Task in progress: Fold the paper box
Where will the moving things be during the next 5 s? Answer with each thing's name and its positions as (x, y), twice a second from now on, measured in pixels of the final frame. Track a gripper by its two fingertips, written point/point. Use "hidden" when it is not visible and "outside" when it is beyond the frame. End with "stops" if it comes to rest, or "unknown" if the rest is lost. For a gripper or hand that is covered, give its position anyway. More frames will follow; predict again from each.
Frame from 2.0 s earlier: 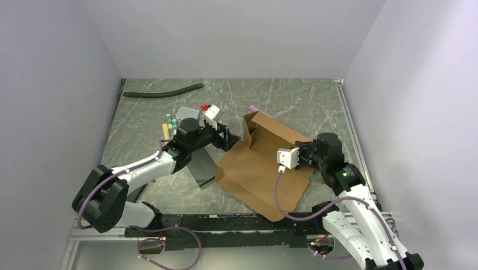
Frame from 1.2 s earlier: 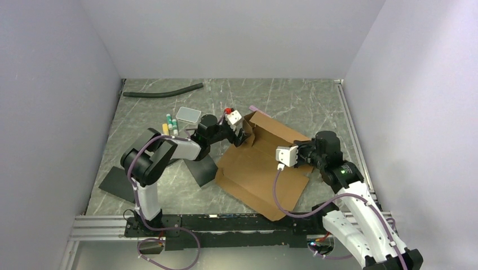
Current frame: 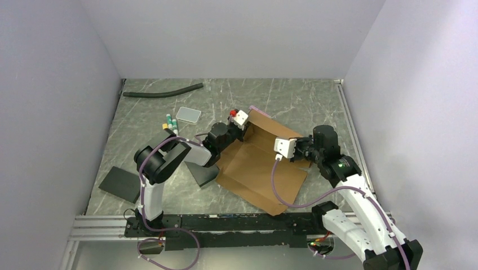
robot's left gripper: (251, 122)/(251, 122) (248, 122)/(252, 125) (248, 122)/(248, 122) (242, 122)/(248, 125) (246, 119)/(248, 120) (247, 120)/(247, 120) (238, 124)/(238, 124) (235, 124)/(235, 124) (230, 127)/(230, 127) (228, 128)/(228, 128) (226, 130)/(226, 130)
robot's right gripper: (288, 140)/(289, 140) (287, 140)/(287, 139) (286, 140)/(286, 140) (285, 141)/(285, 140) (284, 141)/(284, 140) (284, 137)/(284, 137) (282, 136)/(284, 129) (281, 136)/(290, 116) (301, 137)/(318, 124) (308, 129)/(325, 121) (304, 119)/(305, 119)

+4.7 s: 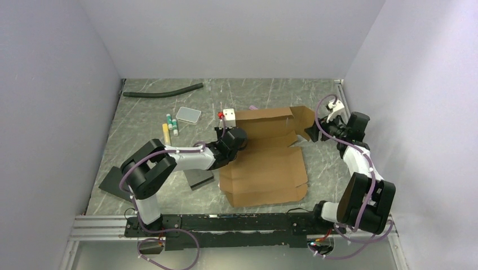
robot's left gripper: (227, 129)/(227, 129) (226, 131)/(228, 131) (219, 135)/(238, 138) (242, 106)/(256, 126) (258, 109)/(264, 129) (259, 109)/(263, 123) (255, 111)/(256, 115) (255, 115)/(255, 115) stops
robot's right gripper: (305, 129)/(316, 123) (307, 119)/(307, 119) (308, 118)/(308, 118) (308, 118)/(308, 118) (307, 118)/(307, 117) (305, 118)/(305, 118) (305, 118)/(305, 118) (303, 119)/(303, 119) (293, 122)/(293, 122) (299, 113)/(299, 113) (294, 112)/(295, 112)

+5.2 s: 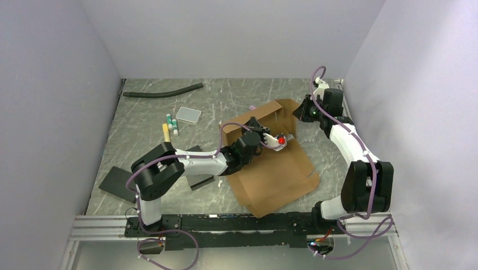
robot's right gripper: (293, 113)/(293, 113) (289, 113)/(289, 113) (283, 119)/(283, 119) (284, 119)/(287, 119) (294, 133)/(308, 129) (298, 142)/(299, 142) (302, 150)/(302, 150) (302, 149)/(302, 149) (302, 125)/(313, 124) (296, 123)/(304, 121) (296, 117)/(296, 117)

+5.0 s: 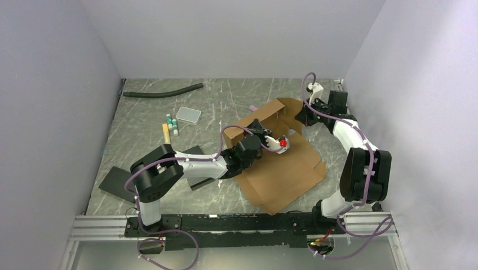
robot's left gripper: (258, 121)/(258, 121) (257, 121)/(257, 121) (259, 122)/(259, 122) (260, 123)/(260, 123) (260, 123)/(260, 123) (260, 123)/(260, 123) (261, 123)/(261, 123) (262, 124)/(262, 124) (263, 126)/(263, 126) (250, 112)/(264, 131) (216, 151)/(235, 164)
robot's right gripper: (295, 117)/(295, 117) (286, 121)/(287, 121) (277, 134)/(285, 128) (287, 128)/(292, 121) (303, 121)/(309, 112) (297, 115)/(304, 108) (285, 119)/(290, 106) (279, 128)/(283, 116) (278, 118)/(278, 117) (284, 116)/(284, 116) (284, 116)/(285, 115)

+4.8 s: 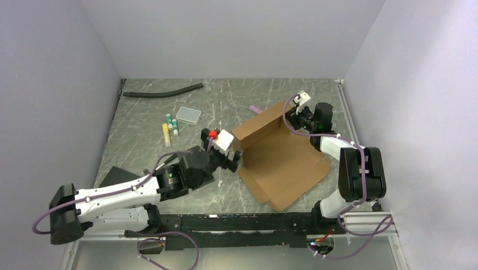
brown cardboard box: (281, 156) (280, 156) (280, 155) (279, 154) (279, 154) (278, 153) (278, 153) (277, 152) (275, 147) (270, 137) (262, 143)
robot's left gripper: (223, 135)/(243, 150) (218, 151)/(237, 163) (220, 150)/(239, 161) (220, 151)/(239, 162) (218, 152)/(237, 162) (222, 131)/(242, 146) (256, 117)/(267, 136) (263, 118)/(265, 130) (257, 114)/(257, 114) (231, 108)/(231, 108) (217, 128)/(217, 128)
robot's right gripper: (285, 115)/(286, 115) (283, 117)/(285, 115) (282, 118)/(284, 118) (282, 118)/(286, 116) (285, 113)/(285, 112) (292, 122)/(306, 111) (311, 124)/(329, 115) (307, 130)/(324, 126) (307, 130)/(324, 126) (304, 133)/(320, 128) (306, 134)/(321, 134)

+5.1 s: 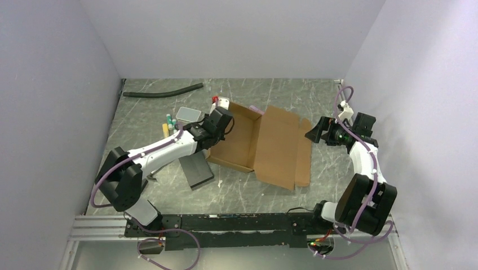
brown cardboard box: (260, 145) (259, 146) (259, 146) (259, 146) (264, 144) (286, 131) (293, 129) (299, 130) (287, 134) (283, 139) (296, 133)
robot's left gripper: (216, 130)/(216, 130) (213, 136)/(213, 136) (212, 136)/(212, 136) (213, 135)/(213, 135) (216, 135)/(216, 135) (236, 141)/(236, 141) (244, 152)/(246, 152) (227, 146)/(242, 151) (219, 138)/(235, 148) (226, 124)/(243, 135) (220, 120)/(236, 127)
robot's right gripper: (306, 134)/(321, 136) (305, 141)/(318, 147) (305, 136)/(314, 141) (304, 135)/(309, 138) (309, 132)/(309, 132) (325, 107)/(325, 107) (310, 93)/(310, 93) (288, 85)/(288, 85) (277, 103)/(278, 103) (274, 105)/(274, 105) (295, 100)/(295, 100)

